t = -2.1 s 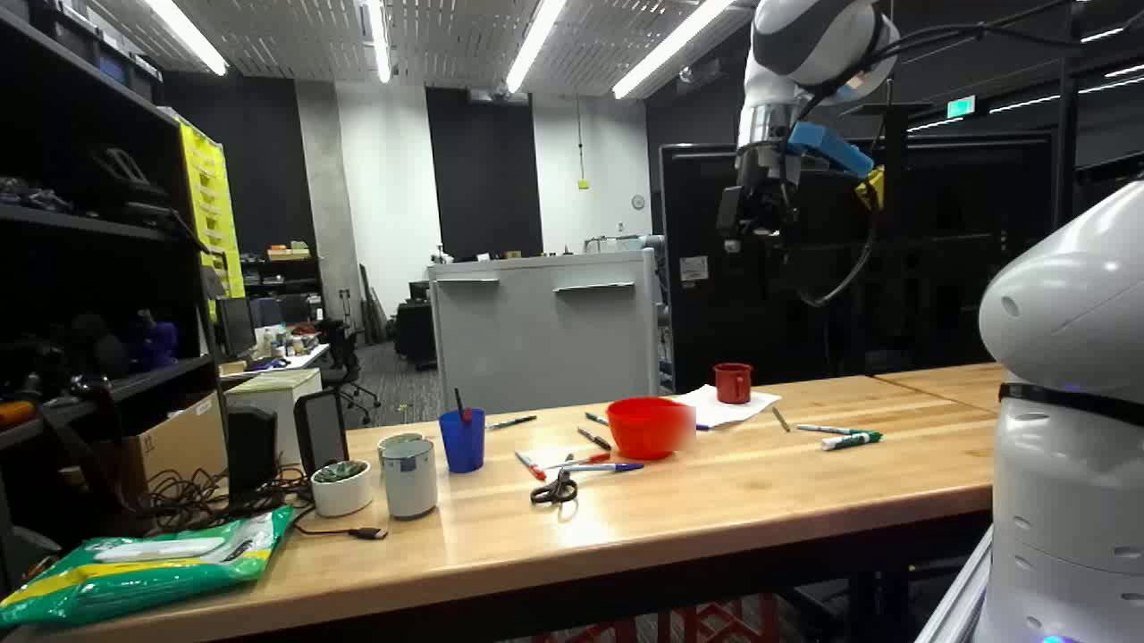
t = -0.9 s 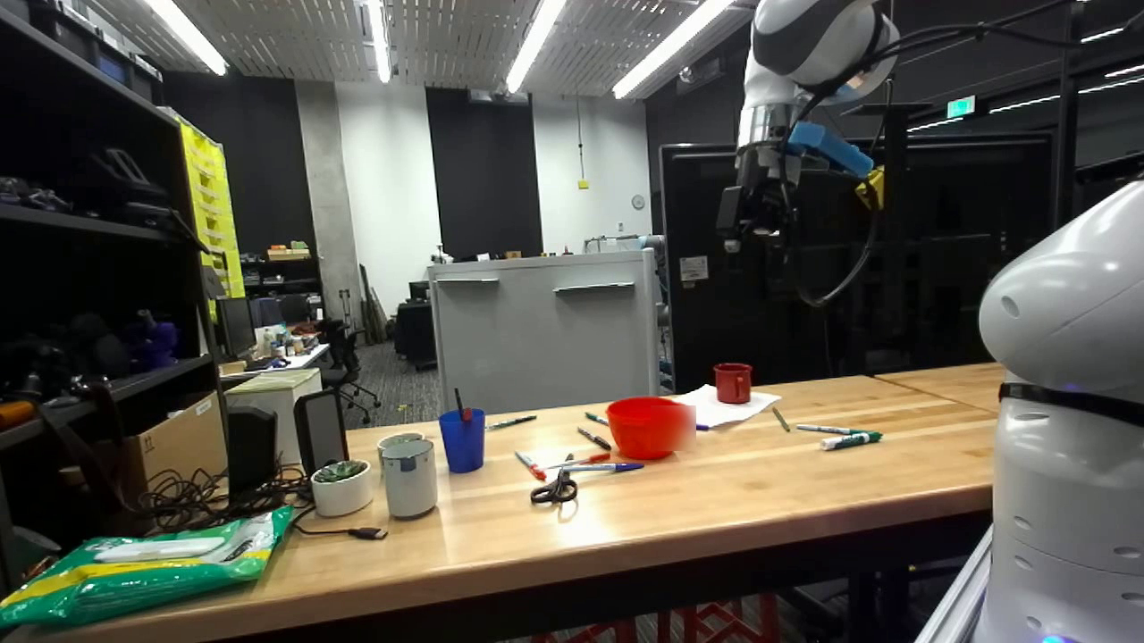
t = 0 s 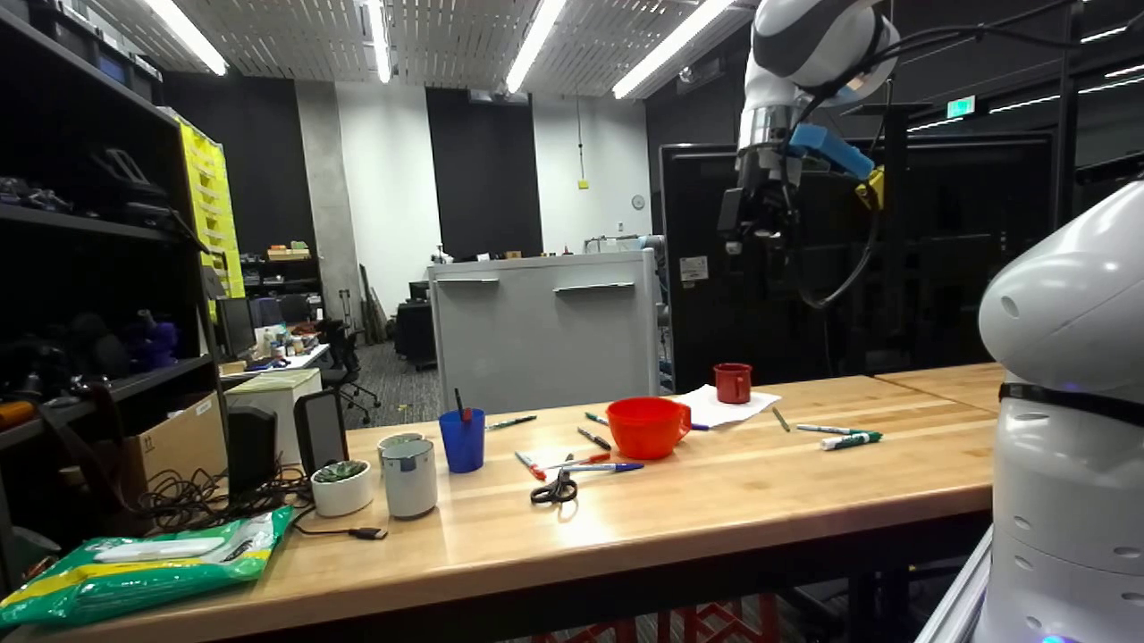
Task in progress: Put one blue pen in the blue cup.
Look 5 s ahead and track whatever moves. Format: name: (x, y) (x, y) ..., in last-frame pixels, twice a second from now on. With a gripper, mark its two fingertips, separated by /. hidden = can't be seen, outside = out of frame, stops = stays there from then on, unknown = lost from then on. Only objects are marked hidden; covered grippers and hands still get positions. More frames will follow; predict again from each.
gripper: (771, 285)/(735, 278) (761, 311)/(736, 303) (716, 335)/(703, 338) (706, 339)/(694, 345) (682, 352)/(682, 360) (636, 391)/(652, 400) (602, 408)/(621, 415) (589, 419)/(606, 425) (576, 399)/(593, 404) (559, 400)/(579, 402) (566, 422)/(588, 420)

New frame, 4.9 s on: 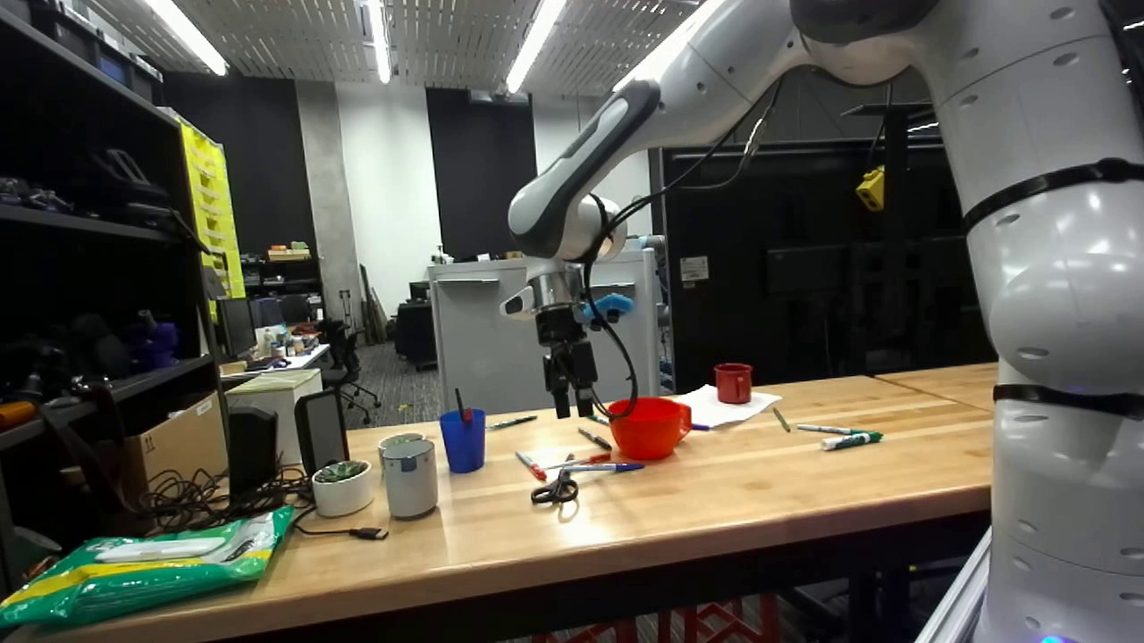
blue pen: (604, 468) (604, 468) (604, 468) (604, 468) (604, 468) (604, 468) (604, 468) (605, 470) (603, 461) (598, 430) (565, 393)
red bowl with handle: (647, 427) (649, 427) (656, 426) (661, 425) (664, 424) (667, 423) stops
gripper: (564, 419)/(585, 418) (583, 433)/(604, 430) (594, 442)/(615, 438) (595, 453)/(616, 454) (599, 457)/(621, 461) (598, 462)/(620, 470) (598, 468)/(618, 478) (601, 474)/(609, 479) (601, 470)/(603, 472) (600, 435)/(602, 437) (566, 397)/(569, 399)

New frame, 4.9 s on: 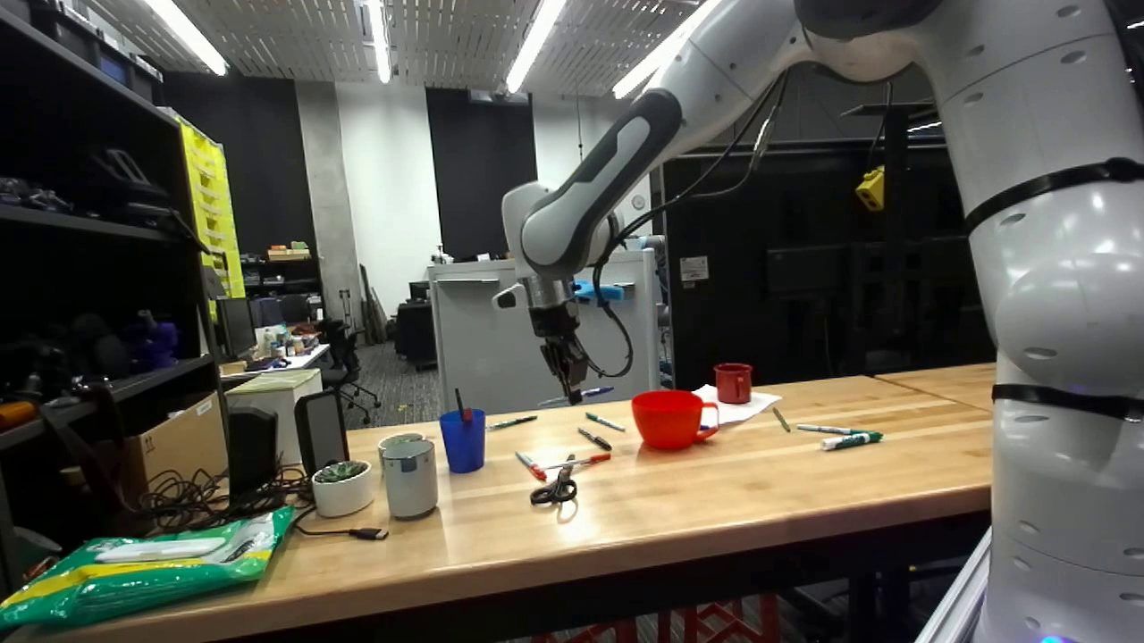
blue pen: (576, 397) (500, 374) (438, 386) (419, 371) (417, 370) (419, 373) (424, 382) (428, 392) stops
gripper: (574, 402)/(578, 404) (498, 379)/(500, 381) (437, 390)/(440, 392) (417, 373)/(419, 374) (414, 374)/(415, 375) (415, 376)/(417, 377) (422, 383)/(424, 384) (426, 398)/(428, 399) stops

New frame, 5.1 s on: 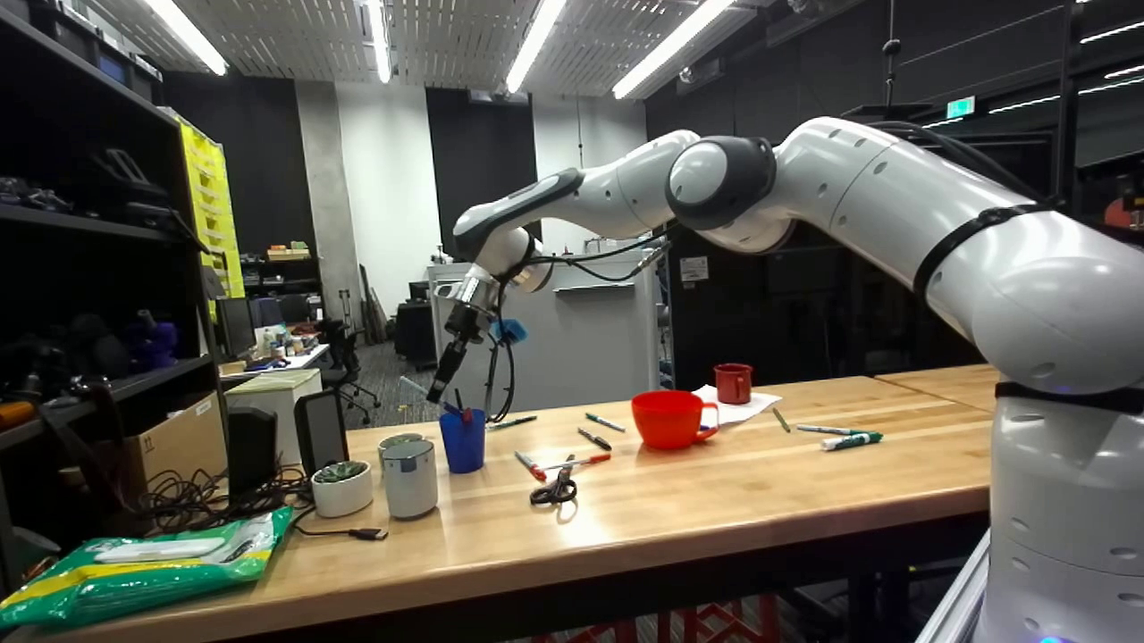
blue pen: (434, 398) (434, 403) (437, 399) (437, 394) (436, 395) (441, 403) (454, 423) stops
gripper: (432, 401)/(432, 401) (430, 408)/(430, 409) (432, 398)/(432, 398) (431, 394)/(432, 394) (430, 396)/(430, 396) (432, 398)/(432, 398) (435, 398)/(435, 398) (440, 395)/(440, 394) (441, 390)/(444, 391) (434, 367)/(441, 369) (459, 338)/(463, 341)

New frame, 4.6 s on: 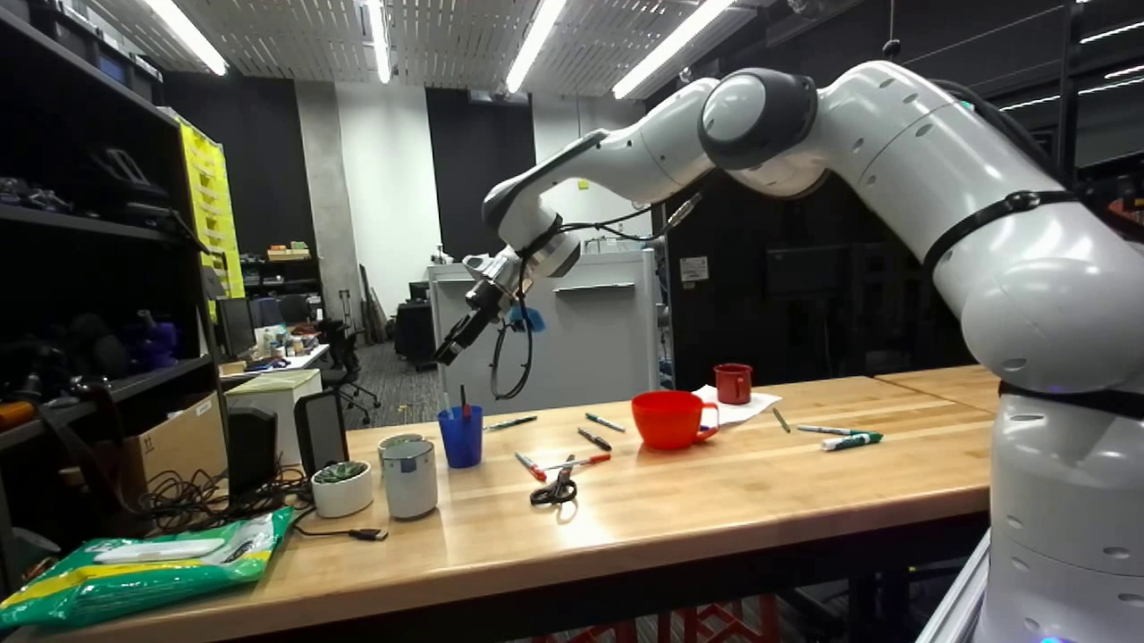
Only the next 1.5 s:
gripper: (436, 361)/(442, 363) (466, 335)/(469, 340) (504, 328)/(498, 338) (567, 318)/(551, 331)

